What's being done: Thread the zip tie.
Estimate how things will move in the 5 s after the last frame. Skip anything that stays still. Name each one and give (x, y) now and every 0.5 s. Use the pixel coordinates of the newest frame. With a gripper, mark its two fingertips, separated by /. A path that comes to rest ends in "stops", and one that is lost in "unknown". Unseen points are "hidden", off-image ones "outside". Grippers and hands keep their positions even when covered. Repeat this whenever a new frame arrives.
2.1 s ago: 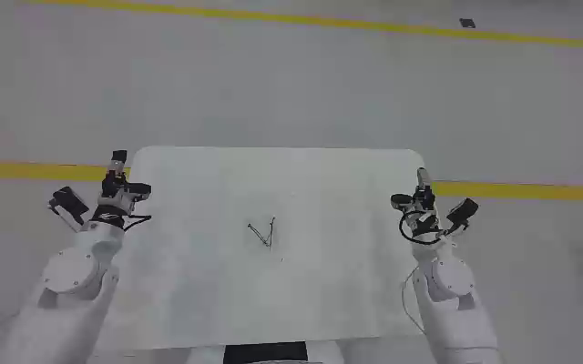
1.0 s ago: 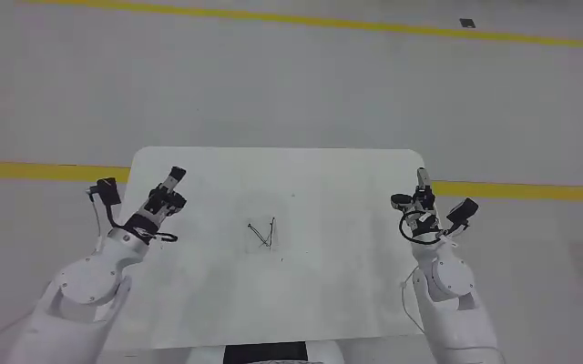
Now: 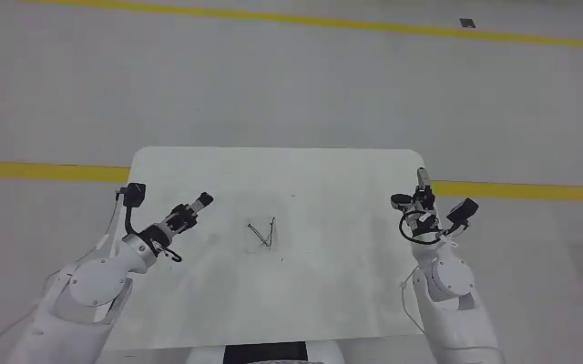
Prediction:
left gripper: (209, 196)/(201, 202) (234, 211)/(227, 216) (260, 227)/(253, 231) (271, 233)/(264, 236) (279, 236)/(272, 239) (285, 240)/(278, 242) (286, 245)/(278, 246) (284, 246)/(277, 246) (285, 244)/(278, 245) (281, 245)/(275, 246) (274, 243)/(269, 244)

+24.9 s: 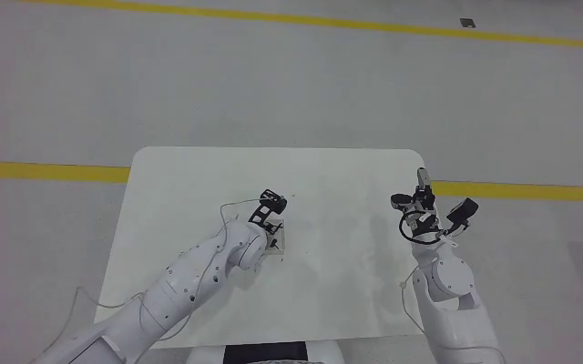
left gripper: (275, 243)/(271, 240) (276, 245)/(271, 240) (276, 251)/(267, 240) (275, 255)/(267, 244) (275, 252)/(271, 248) (276, 253)/(272, 250) (275, 259)/(271, 253) (275, 259)/(270, 251) (277, 258)/(271, 248) (280, 257)/(274, 247) (281, 257)/(284, 248)

